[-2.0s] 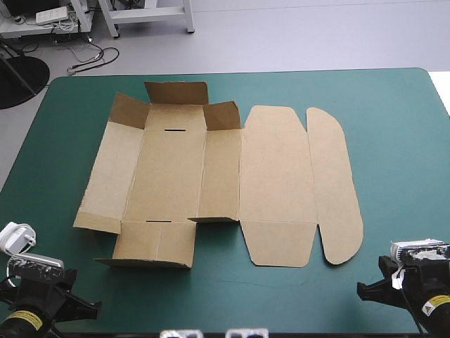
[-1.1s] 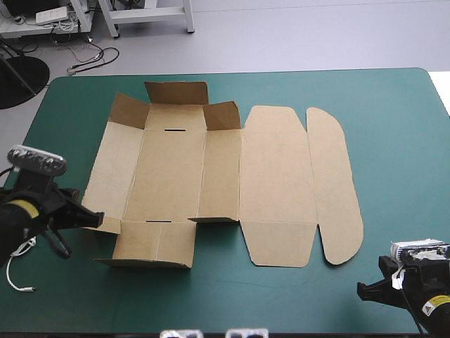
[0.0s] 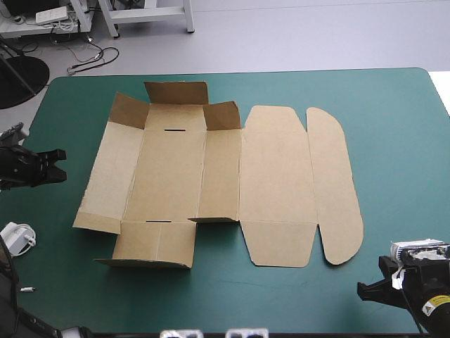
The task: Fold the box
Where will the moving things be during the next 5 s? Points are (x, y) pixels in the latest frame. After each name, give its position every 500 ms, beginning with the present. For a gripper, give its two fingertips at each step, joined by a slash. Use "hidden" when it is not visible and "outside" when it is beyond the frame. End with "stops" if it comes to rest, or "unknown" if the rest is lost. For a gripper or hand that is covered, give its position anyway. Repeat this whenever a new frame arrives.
brown cardboard box: (221, 179) (221, 179) (221, 179) (223, 179) (225, 180) (235, 193) (245, 206) (252, 218) (252, 214) (260, 214) (261, 214)
left gripper: (65, 174)/(56, 180) (77, 173)/(55, 185) (104, 181)/(80, 190) (113, 183)/(99, 188) (124, 182)/(118, 184) (155, 145)/(153, 150) (187, 118)/(188, 124) (215, 121)/(216, 127) (221, 120)/(222, 127) (228, 125)/(228, 131) (230, 126)/(230, 133)
right gripper: (380, 260)/(386, 257) (380, 260)/(386, 257) (380, 260)/(386, 257) (380, 260)/(386, 257) (380, 260)/(386, 257) (380, 259)/(386, 256) (381, 256)/(387, 254) (385, 234)/(391, 231) (386, 172)/(390, 168) (363, 96)/(365, 92) (347, 94)/(348, 90)

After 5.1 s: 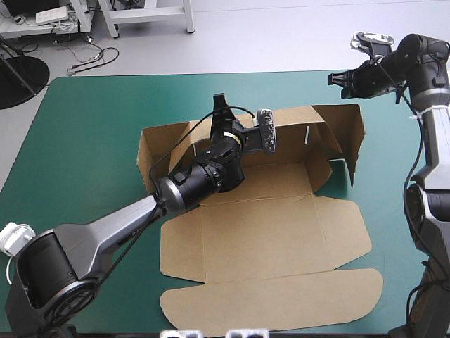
brown cardboard box: (261, 214) (261, 214) (260, 216) (259, 217) (258, 218) (258, 218) (259, 217) (263, 217) (265, 217) (265, 219) (258, 226)
left gripper: (230, 127)/(231, 133) (230, 127)/(231, 133) (230, 127)/(231, 133) (230, 128)/(230, 135) (229, 130)/(229, 137) (229, 131)/(229, 137) (231, 133)/(232, 140) (232, 134)/(234, 149) (242, 128)/(246, 173) (201, 104)/(218, 158) (77, 83)/(102, 107)
right gripper: (342, 96)/(343, 92) (337, 105)/(338, 101) (335, 125)/(336, 120) (324, 149)/(324, 144) (320, 178)/(319, 173) (315, 180)/(310, 165) (315, 170)/(309, 152) (320, 165)/(314, 151) (322, 159)/(315, 151) (322, 158)/(314, 152) (318, 161)/(309, 157)

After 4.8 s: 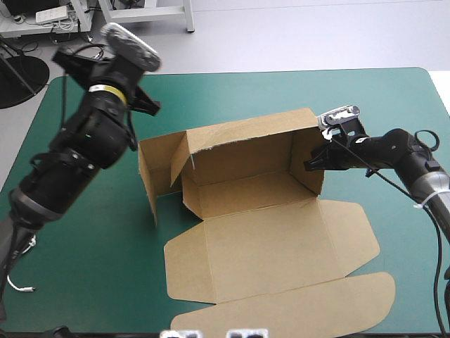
brown cardboard box: (263, 223) (250, 232) (246, 227) (245, 227) (246, 229) (248, 230) (251, 219) (254, 178) (243, 168) (243, 163) (235, 160)
left gripper: (104, 65)/(146, 96) (34, 112)/(32, 125) (50, 141)/(48, 148) (57, 145)/(56, 151) (58, 143)/(56, 149) (58, 141)/(57, 147) (76, 147)/(76, 152) (89, 132)/(89, 136) (106, 104)/(106, 108) (129, 102)/(129, 106) (137, 104)/(137, 108)
right gripper: (320, 159)/(311, 154) (314, 165)/(306, 163) (306, 152)/(297, 151) (305, 150)/(295, 150) (305, 154)/(296, 154) (305, 158)/(296, 158) (311, 146)/(302, 145) (337, 108)/(328, 106) (331, 99)/(322, 96) (328, 92)/(319, 88) (313, 89)/(305, 86)

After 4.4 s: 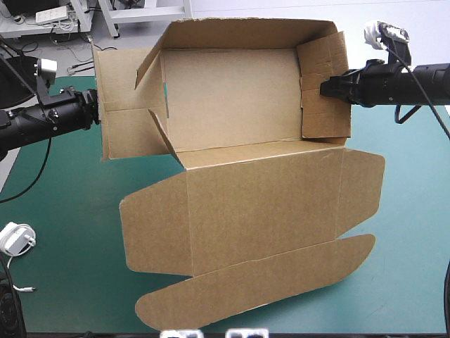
brown cardboard box: (245, 163) (237, 161) (229, 158) (224, 157) (222, 157) (220, 158) (207, 166) (198, 178) (211, 213) (219, 236) (218, 236)
left gripper: (128, 101)/(128, 106) (135, 104)/(135, 108) (142, 106)/(142, 110) (148, 107)/(148, 112) (149, 107)/(149, 112) (151, 106)/(151, 112) (140, 115)/(138, 121) (133, 126)/(130, 132) (156, 147)/(149, 151) (173, 162)/(164, 164) (181, 168)/(169, 168)
right gripper: (330, 92)/(321, 89) (316, 90)/(307, 86) (302, 87)/(293, 83) (292, 85)/(283, 82) (289, 86)/(280, 82) (286, 87)/(277, 83) (272, 96)/(262, 93) (261, 110)/(252, 108) (276, 145)/(268, 144) (286, 170)/(278, 171) (284, 164)/(275, 165)

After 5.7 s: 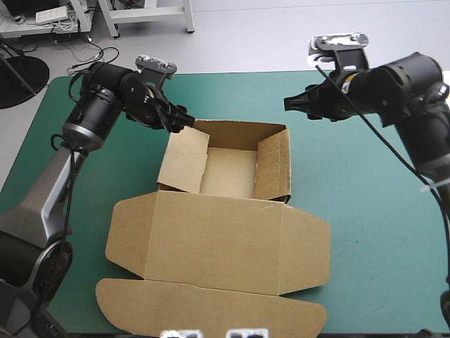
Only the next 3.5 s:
brown cardboard box: (219, 236) (219, 236) (219, 236) (266, 225) (342, 217) (379, 219) stops
left gripper: (184, 114)/(169, 121) (132, 92)/(132, 98) (88, 164)/(93, 168) (74, 246)/(81, 248) (68, 275)/(75, 277) (65, 279)/(71, 280) (65, 281)/(71, 283) (70, 281)/(77, 283)
right gripper: (314, 118)/(309, 114) (301, 158)/(289, 155) (292, 173)/(280, 173) (331, 164)/(322, 165) (411, 161)/(407, 161) (449, 169)/(448, 168) (449, 152)/(449, 148) (416, 184)/(430, 174)

